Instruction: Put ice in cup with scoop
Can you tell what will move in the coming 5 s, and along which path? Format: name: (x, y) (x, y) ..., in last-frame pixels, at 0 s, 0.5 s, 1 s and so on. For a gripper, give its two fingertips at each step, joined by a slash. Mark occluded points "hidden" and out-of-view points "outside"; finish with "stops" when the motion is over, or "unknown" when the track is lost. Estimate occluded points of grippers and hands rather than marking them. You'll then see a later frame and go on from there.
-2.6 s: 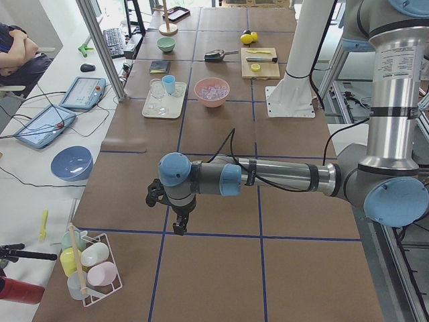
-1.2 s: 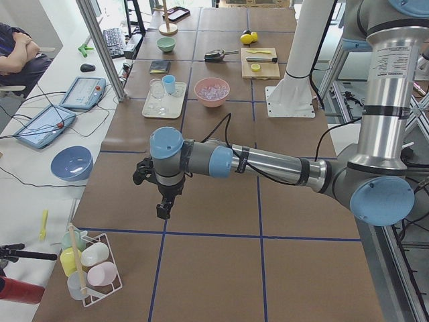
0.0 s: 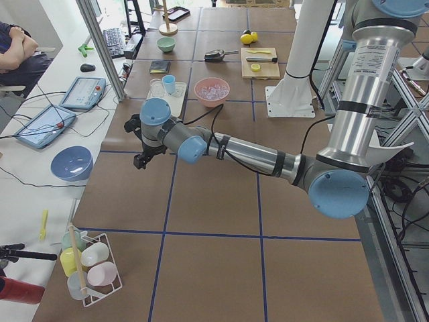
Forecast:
robot's left gripper: (144, 166)/(162, 153) (165, 137)/(184, 132) (185, 126)/(203, 125) (198, 117)/(214, 118) (202, 113)/(217, 113) (204, 110)/(219, 110) (206, 107)/(221, 107) stops
robot's right gripper: (216, 5)/outside (216, 5)/outside (216, 5)/outside (216, 5)/outside (216, 5)/outside (216, 5)/outside (215, 9)/(213, 4) (216, 24)/(216, 20) (229, 34)/(229, 29) (234, 44)/(235, 38) (234, 52)/(234, 46)

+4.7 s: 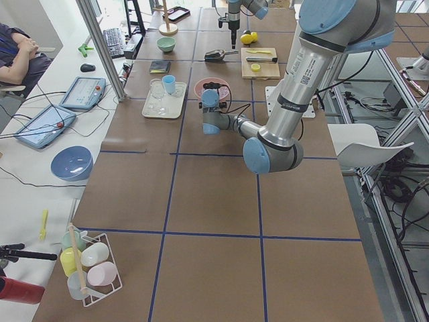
robot's right gripper: (235, 47)/(235, 41) (234, 54)/(234, 48) (236, 56)/(235, 51) (236, 55)/(236, 53) (233, 51)/(233, 50) (229, 48)/(228, 46) (227, 47)/(225, 46) (227, 48)/(225, 46) (233, 41)/(231, 40) (235, 38)/(232, 37) (232, 44)/(229, 42)

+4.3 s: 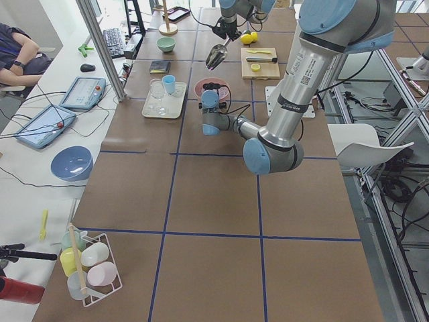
metal scoop: (217, 55) (217, 60) (217, 66) (217, 70) (218, 73) (218, 77) (217, 80) stops
robot's right gripper: (235, 39)/(232, 37) (233, 41)/(230, 40) (232, 46)/(229, 44) (234, 48)/(231, 47) (235, 51)/(232, 50) (232, 57)/(229, 55) (230, 63)/(227, 61) (227, 69)/(224, 68) stops

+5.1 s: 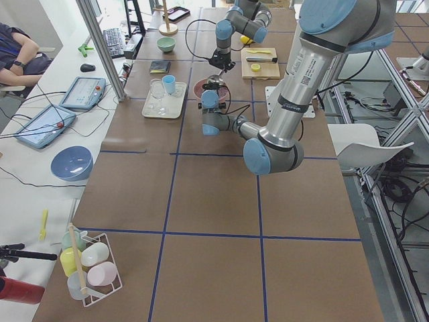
metal scoop: (215, 81) (211, 75) (206, 69) (200, 64) (187, 61) (179, 59) (180, 61) (181, 62) (181, 62) stops
clear ice cubes: (212, 85) (207, 79) (202, 72) (194, 67) (182, 64) (173, 62) (174, 64) (175, 66) stops
robot's right gripper: (227, 70)/(224, 69) (227, 65)/(224, 64) (225, 60)/(222, 59) (221, 55)/(219, 53) (210, 51)/(209, 49) (201, 54)/(200, 52) (201, 55)/(200, 53) (203, 53)/(202, 50) (204, 52)/(202, 50) (205, 47)/(202, 44) (202, 44)/(200, 42)

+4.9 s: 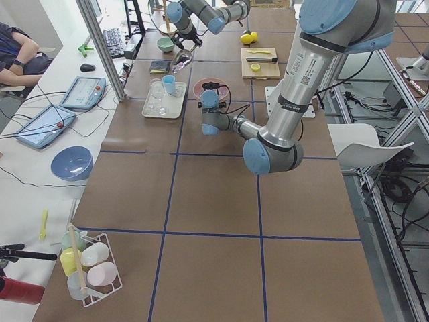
metal scoop: (183, 59) (183, 59) (182, 58) (180, 53) (177, 48) (179, 42) (190, 34) (201, 25) (208, 33) (214, 43) (217, 49)
robot's right gripper: (202, 44)/(200, 42) (201, 42)/(199, 40) (201, 41)/(199, 39) (201, 41)/(198, 39) (198, 37)/(196, 35) (199, 30)/(197, 28) (212, 24)/(212, 22) (224, 23)/(224, 21) (232, 33)/(232, 32) (235, 45)/(235, 43) (237, 51)/(237, 49)

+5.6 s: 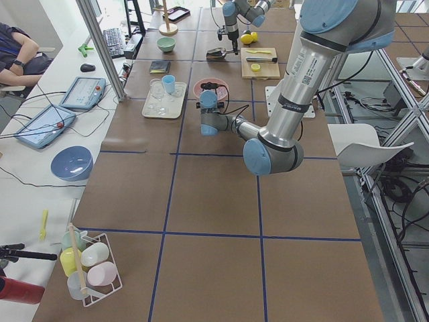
robot's left gripper: (203, 106)/(218, 107) (203, 107)/(218, 107) (203, 107)/(218, 107) (202, 107)/(218, 107) (199, 110)/(215, 109) (187, 119)/(204, 118) (167, 138)/(184, 134) (145, 170)/(163, 159) (135, 198)/(149, 180) (157, 231)/(166, 208) (167, 231)/(174, 207)
robot's right gripper: (238, 53)/(238, 51) (238, 55)/(237, 51) (232, 54)/(231, 46) (218, 39)/(217, 32) (217, 18)/(215, 12) (225, 6)/outside (227, 4)/outside stops

